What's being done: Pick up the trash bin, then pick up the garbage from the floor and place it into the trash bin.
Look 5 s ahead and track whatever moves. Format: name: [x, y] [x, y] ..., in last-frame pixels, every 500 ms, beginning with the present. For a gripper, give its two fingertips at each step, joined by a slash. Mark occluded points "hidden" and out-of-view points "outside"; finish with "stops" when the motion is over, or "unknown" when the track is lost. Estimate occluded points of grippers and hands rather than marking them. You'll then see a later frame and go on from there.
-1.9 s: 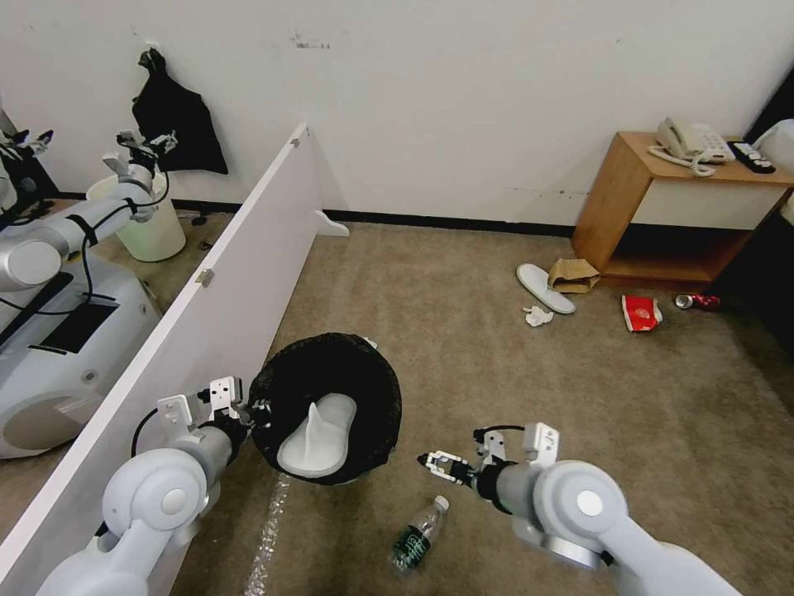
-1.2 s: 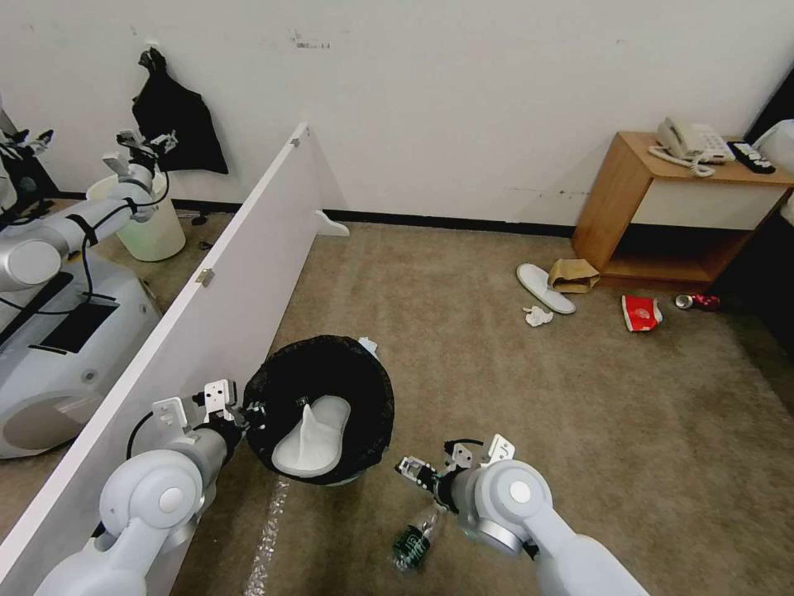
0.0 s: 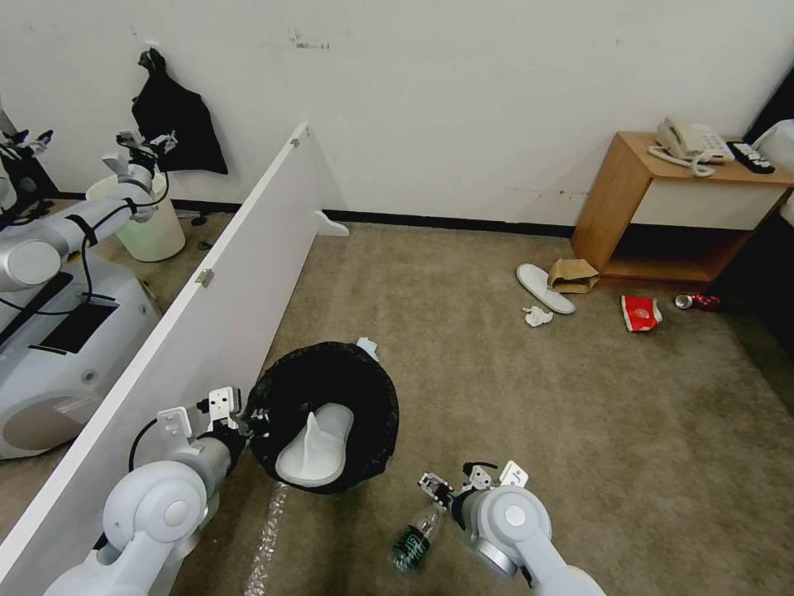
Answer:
trash bin with black liner: [323, 417] [325, 421] [328, 425] [330, 430] [329, 433] [334, 432] [346, 431] [362, 431] [382, 435] [408, 443] [441, 451]
folded white slipper: [315, 448] [316, 451] [319, 455] [321, 461] [319, 463] [325, 462] [335, 461] [349, 460] [368, 464] [391, 470] [423, 474]
plastic bottle with green label: [418, 536] [418, 536] [418, 538] [420, 547] [425, 553] [430, 550] [460, 523] [520, 483] [562, 437] [581, 380] [577, 335]
robot's left gripper: [269, 407]/[270, 407] [270, 410]/[272, 410] [273, 412]/[274, 411] [275, 418]/[276, 418] [274, 420]/[275, 420] [277, 419]/[278, 419] [292, 413]/[293, 413] [305, 409]/[306, 409] [325, 410]/[326, 410] [347, 412]/[348, 412] [388, 422]/[389, 422]
robot's right gripper: [458, 518]/[421, 483] [468, 528]/[431, 493] [461, 545]/[424, 511] [457, 555]/[419, 520] [448, 552]/[422, 529] [439, 543]/[429, 535] [461, 510]/[453, 504] [533, 474]/[524, 468] [573, 430]/[564, 425] [589, 361]/[579, 358] [583, 311]/[572, 311]

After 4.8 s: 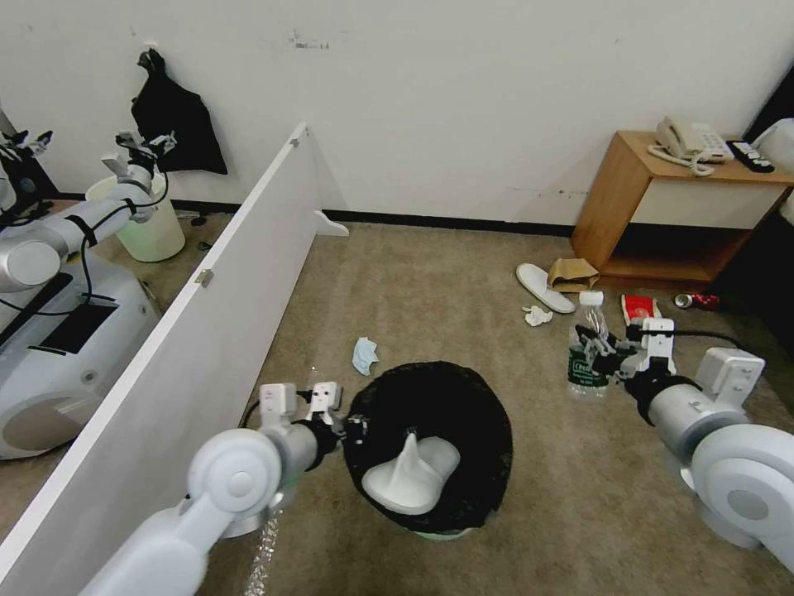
trash bin with black liner: [428, 450] [460, 454] [484, 445] [498, 431] [495, 423] [486, 426] [481, 429] [479, 435] [461, 443] [421, 448] [376, 441]
folded white slipper: [411, 474] [442, 473] [467, 460] [480, 446] [475, 441] [468, 445] [462, 449] [458, 453] [440, 465] [402, 477] [356, 470]
plastic bottle with green label: [588, 348] [560, 316] [531, 312] [505, 345] [495, 366] [490, 389] [480, 413] [469, 431] [452, 437] [415, 440] [379, 429]
robot's left gripper: [373, 419]/[374, 419] [403, 423]/[404, 423] [426, 413]/[427, 413] [436, 401]/[437, 401] [433, 394]/[434, 394] [421, 398]/[422, 398] [419, 401]/[421, 401] [418, 405]/[419, 405] [401, 419]/[402, 418] [359, 426]/[360, 426] [309, 415]/[311, 415]
robot's right gripper: [592, 328]/[581, 327] [563, 294]/[552, 296] [528, 288]/[518, 292] [503, 317]/[494, 322] [492, 344]/[483, 349] [501, 346]/[475, 360] [514, 340]/[467, 367] [513, 335]/[466, 364] [536, 299]/[486, 321] [563, 304]/[510, 319] [567, 318]/[511, 336]

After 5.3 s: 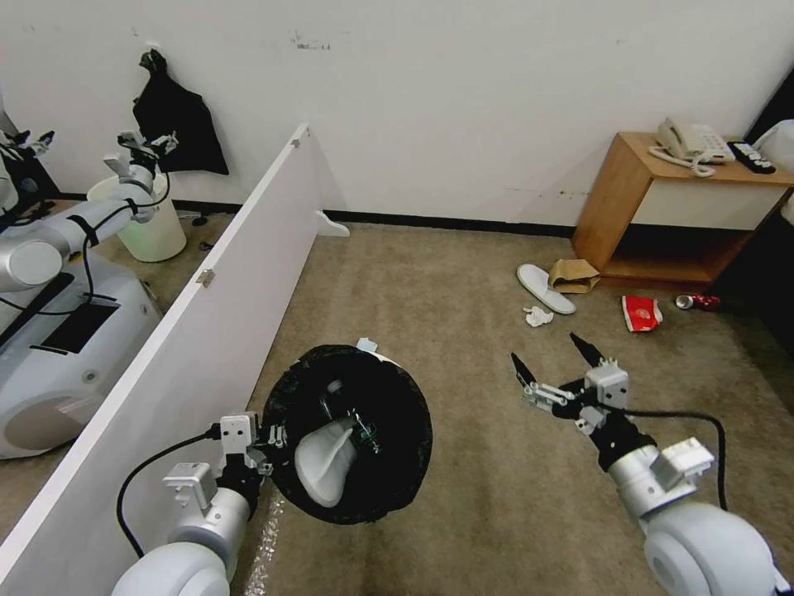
trash bin with black liner: [347, 433] [341, 438] [338, 453] [336, 465] [339, 463] [342, 464] [343, 464] [343, 461] [343, 457] [343, 452] [348, 450]
folded white slipper: [325, 462] [320, 466] [317, 483] [315, 496] [318, 493] [321, 494] [321, 494] [322, 490] [322, 487] [323, 482] [327, 480]
plastic bottle with green label: [355, 420] [351, 423] [348, 442] [347, 456] [349, 453] [352, 454] [351, 454] [353, 451] [353, 447] [353, 443] [359, 443]
light blue face mask: [365, 355] [365, 355] [365, 355] [365, 355] [365, 355] [369, 355] [385, 355] [394, 354] [401, 354] stops
robot's left gripper: [285, 410]/[286, 410] [279, 410]/[281, 410] [271, 435]/[272, 435] [269, 440]/[271, 440] [276, 438]/[277, 438] [278, 440]/[280, 439] [277, 438]/[279, 438] [281, 438]/[282, 438] [279, 434]/[281, 434] [277, 427]/[279, 427] [284, 427]/[286, 427]
robot's right gripper: [573, 337]/[514, 355] [579, 351]/[517, 368] [583, 358]/[519, 376] [582, 363]/[518, 379] [583, 366]/[518, 382] [579, 367]/[515, 384] [576, 370]/[512, 387] stops

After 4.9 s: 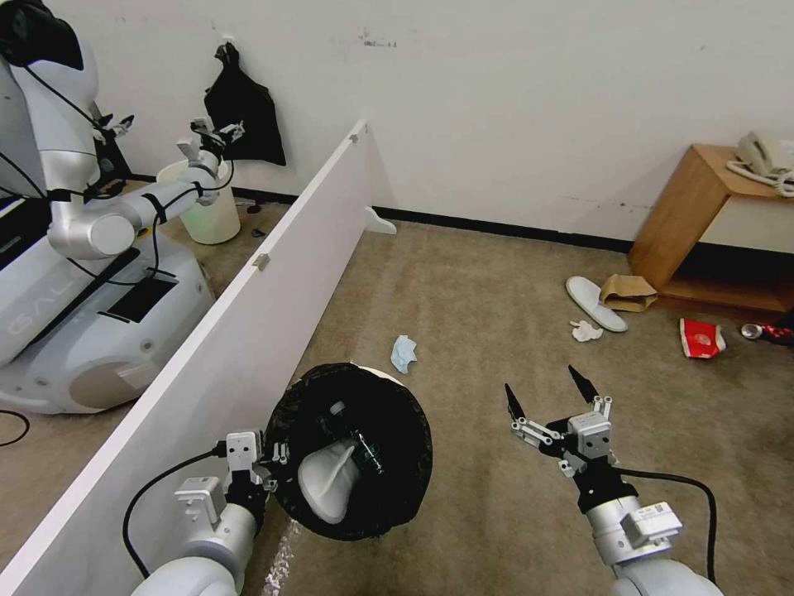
trash bin with black liner: [349, 451] [347, 447] [344, 436] stops
folded white slipper: [328, 481] [326, 476] [324, 466] stops
plastic bottle with green label: [360, 443] [357, 440] [351, 431] stops
light blue face mask: [403, 354] [413, 354] [413, 354] [413, 354] [414, 359] [415, 365] [416, 370] [416, 374] [417, 385] [419, 408] [421, 435]

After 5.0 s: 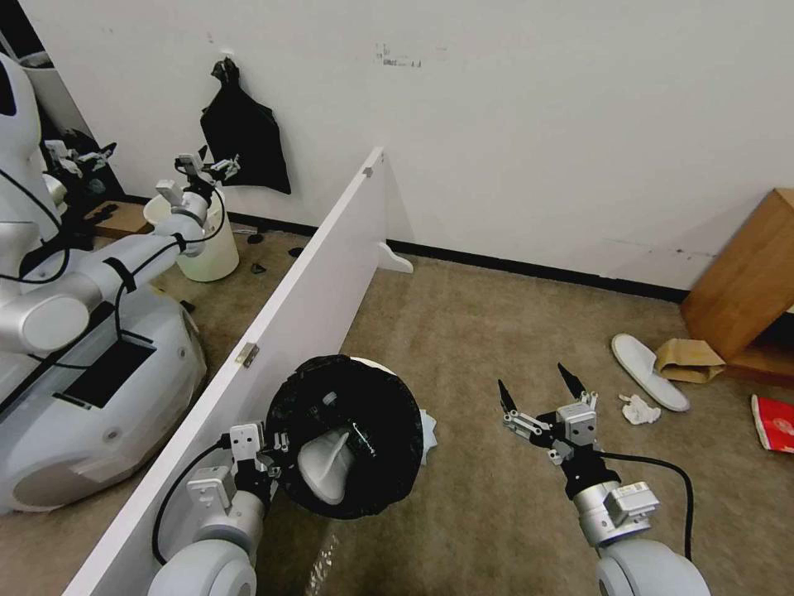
trash bin with black liner: [345, 437] [347, 437] [355, 441] [363, 451] [361, 459] [344, 479] [323, 476] [321, 467] [320, 459] stops
folded white slipper: [325, 464] [328, 466] [334, 469] [340, 478] [337, 486] [318, 512] [298, 509] [298, 502] [298, 496] stops
plastic bottle with green label: [352, 431] [355, 431] [361, 435] [368, 443] [365, 453] [347, 478] [329, 478] [328, 472] [328, 466] stops
robot's left gripper: [283, 419]/[284, 418] [285, 419]/[287, 419] [291, 420]/[293, 420] [306, 426]/[307, 426] [298, 433]/[299, 433] [276, 450]/[277, 450] [255, 446]/[256, 446] [251, 441]/[252, 441] [252, 435]/[254, 435] stops
robot's right gripper: [560, 369]/[501, 384] [561, 369]/[501, 384] [559, 370]/[500, 385] [570, 359]/[516, 376] [572, 362]/[523, 376] [547, 368]/[501, 379] [506, 363]/[464, 369] [474, 386]/[435, 389] [447, 405]/[407, 405] [436, 422]/[396, 418] [428, 437]/[388, 430]

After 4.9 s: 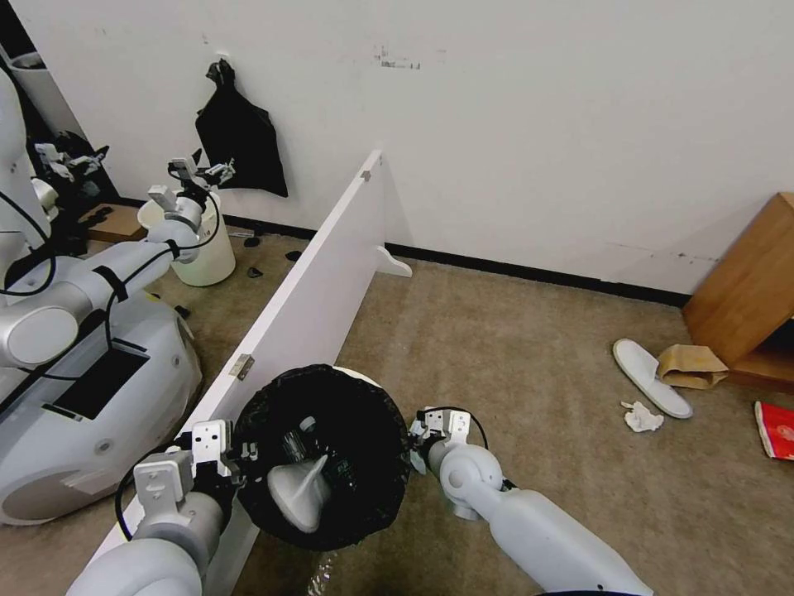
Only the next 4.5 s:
trash bin with black liner: [321, 457] [321, 457] [321, 454] [323, 451] [323, 450] [324, 448] [325, 447] [329, 447] [334, 447] [340, 447]
folded white slipper: [299, 494] [299, 494] [300, 490] [301, 488] [301, 487] [303, 485] [305, 484] [308, 483] [314, 483] [319, 483]
plastic bottle with green label: [329, 464] [329, 464] [330, 461] [333, 458] [333, 457] [334, 456] [335, 456] [338, 456] [343, 456] [349, 456]
light blue face mask: [422, 444] [422, 444] [422, 444] [422, 444] [422, 446] [420, 446] [419, 446] [419, 437] [422, 422] [424, 408]
robot's left gripper: [253, 434]/[254, 434] [253, 435]/[254, 435] [253, 432]/[254, 432] [255, 430]/[256, 429] [254, 428]/[256, 428] [254, 428]/[256, 428] [257, 426]/[259, 426] [260, 427]/[262, 426] [265, 426]/[267, 426] [272, 424]/[274, 424]
robot's right gripper: [429, 435]/[389, 429] [428, 443]/[389, 437] [438, 443]/[400, 436] [439, 443]/[401, 439] [442, 448]/[404, 445] [439, 453]/[404, 450] [435, 455]/[406, 453] [421, 458]/[403, 457] [401, 449]/[401, 449] [417, 423]/[417, 423]

